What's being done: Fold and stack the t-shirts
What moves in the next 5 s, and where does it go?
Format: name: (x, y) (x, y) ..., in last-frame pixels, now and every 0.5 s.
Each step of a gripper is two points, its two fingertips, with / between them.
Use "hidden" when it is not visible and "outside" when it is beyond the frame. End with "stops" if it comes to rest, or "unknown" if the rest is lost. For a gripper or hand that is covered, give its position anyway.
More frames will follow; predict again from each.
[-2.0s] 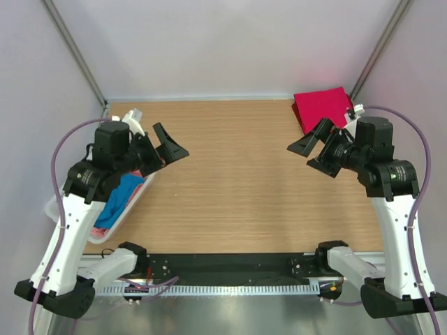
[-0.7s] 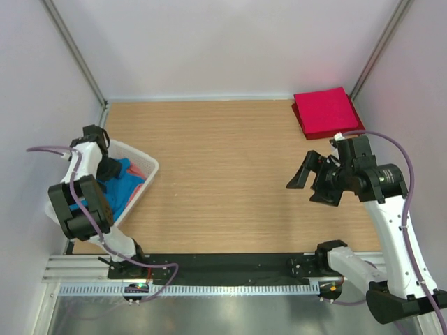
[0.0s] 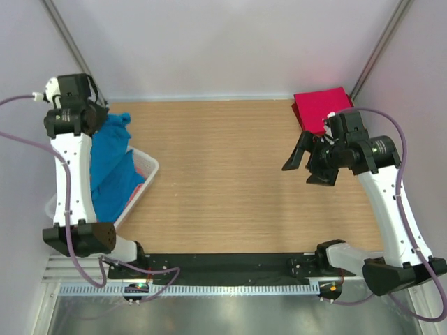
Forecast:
blue t-shirt: (110, 170) (159, 130) (213, 158) (236, 170) (243, 162) (269, 166) (289, 200) (275, 207) stops
robot's left gripper: (100, 118)/(100, 118) (225, 108)/(225, 108) (205, 186)/(224, 176) (215, 192)/(234, 185) (236, 180)/(236, 180) (209, 141)/(212, 140) (186, 170)/(205, 162) (207, 195)/(225, 191) (218, 214)/(235, 213) (224, 224)/(234, 228) (224, 225)/(233, 230)
robot's right gripper: (284, 168)/(306, 180) (290, 156)/(312, 170) (286, 180)/(301, 189) (289, 179)/(300, 185) (293, 170)/(293, 170) (313, 138)/(313, 138) (236, 163)/(240, 165) (278, 193)/(286, 195) (290, 199)/(298, 202) (288, 204)/(295, 207) (287, 203)/(295, 207)

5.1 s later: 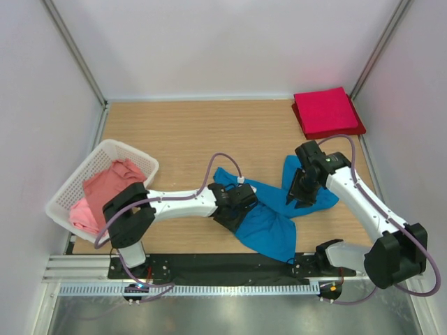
blue t-shirt: (275, 207) (275, 207) (275, 207) (275, 207) (275, 207) (275, 207) (265, 198) (247, 189) (239, 188) (241, 189) (254, 165)
robot's left gripper: (226, 224)/(233, 229) (231, 218)/(231, 218) (222, 202)/(222, 202) (220, 203)/(220, 203) (218, 203)/(218, 203) (218, 202)/(218, 202) (210, 183)/(210, 183) (192, 143)/(192, 143) (187, 149)/(187, 149) (187, 162)/(187, 162) (184, 129)/(184, 129)
robot's right gripper: (287, 203)/(295, 206) (292, 201)/(299, 204) (304, 179)/(312, 182) (301, 171)/(309, 173) (297, 180)/(304, 180) (297, 184)/(303, 184) (319, 151)/(319, 151) (382, 115)/(382, 115) (289, 155)/(297, 157) (275, 171)/(284, 171) (310, 125)/(310, 125)

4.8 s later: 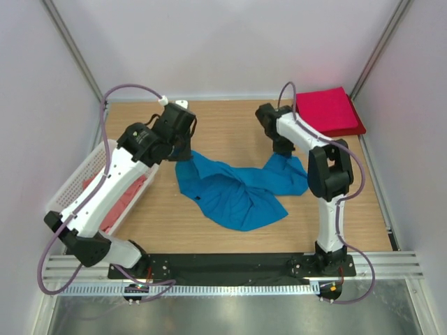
blue t-shirt: (240, 188) (286, 118) (268, 165) (235, 179) (232, 181) (230, 182) (230, 182) (230, 182) (231, 182) (235, 176) (263, 155)
robot's left gripper: (186, 154)/(186, 154) (174, 114)/(174, 114) (156, 114)/(156, 114) (167, 149)/(167, 149) (166, 157)/(166, 157) (172, 157)/(172, 157) (176, 159)/(176, 159) (177, 161)/(177, 161) (178, 161)/(178, 161) (178, 140)/(178, 140) (145, 112)/(145, 112)
robot's right gripper: (292, 156)/(292, 156) (405, 98)/(405, 98) (384, 99)/(384, 99) (309, 139)/(309, 139) (258, 127)/(265, 130) (283, 181)/(290, 189) (270, 209)/(275, 217) (267, 207)/(271, 215) (269, 209)/(269, 209) (307, 130)/(307, 130) (377, 95)/(377, 95)

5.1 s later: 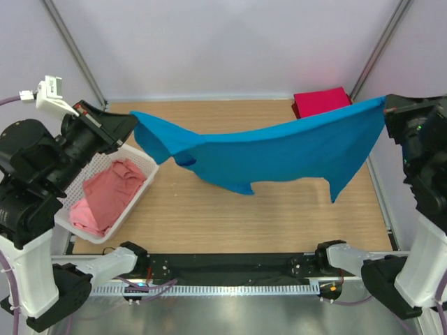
blue t-shirt: (271, 149) (264, 158) (237, 119) (253, 149) (267, 187) (247, 188) (243, 165) (243, 165) (243, 169) (244, 174) (245, 175)
robot's left gripper: (140, 113)/(140, 113) (152, 73)/(152, 73) (143, 67)/(143, 67) (91, 83)/(91, 83) (142, 71)/(142, 71) (182, 97)/(182, 97) (191, 98)/(191, 98) (185, 109)/(185, 109) (181, 136)/(181, 136) (183, 157)/(183, 157) (179, 168)/(179, 168)
robot's right gripper: (391, 96)/(391, 96) (369, 51)/(369, 51) (371, 49)/(371, 49) outside (413, 92)/(413, 92) (327, 112)/(327, 112) (301, 109)/(301, 109) (310, 106)/(310, 106) (315, 120)/(315, 120) (317, 129)/(317, 129) (320, 137)/(320, 137)

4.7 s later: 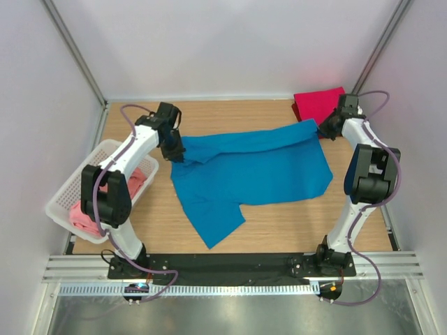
robot's left gripper: (182, 161)/(182, 161) (180, 172)/(180, 172) (179, 174)/(188, 171) (186, 194)/(198, 192) (191, 224)/(202, 222) (186, 230)/(197, 228) (186, 229)/(197, 227) (186, 227)/(197, 226) (186, 227)/(197, 225) (186, 226)/(197, 224) (189, 218)/(200, 216)
robot's right gripper: (319, 133)/(319, 133) (319, 139)/(319, 139) (321, 141)/(328, 149) (327, 170)/(336, 178) (330, 185)/(332, 187) (340, 179)/(341, 180) (321, 181)/(324, 185) (309, 164)/(314, 171) (310, 160)/(316, 167) (300, 165)/(305, 171) (312, 167)/(312, 167)

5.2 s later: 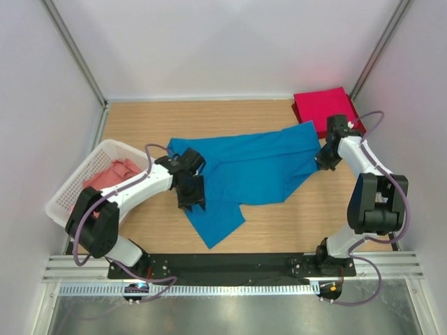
blue t-shirt: (241, 174) (246, 176) (247, 177) (244, 186) (242, 190) (245, 191) (250, 195) stops
robot's left gripper: (193, 211)/(204, 209) (199, 223)/(210, 221) (204, 226)/(214, 226) (190, 243)/(201, 242) (198, 208)/(213, 206) (187, 191)/(202, 188) (179, 176)/(195, 174) (177, 150)/(189, 147) (180, 145)/(191, 140) (184, 151)/(195, 146) (190, 144)/(190, 144)
robot's right gripper: (321, 169)/(321, 169) (336, 193)/(336, 193) (345, 205)/(345, 205) (351, 212)/(351, 212) (334, 182)/(340, 188) (320, 178)/(324, 180) (336, 198)/(339, 200) (332, 164)/(338, 170) (321, 152)/(329, 158) (324, 149)/(332, 154) (329, 151)/(329, 151)

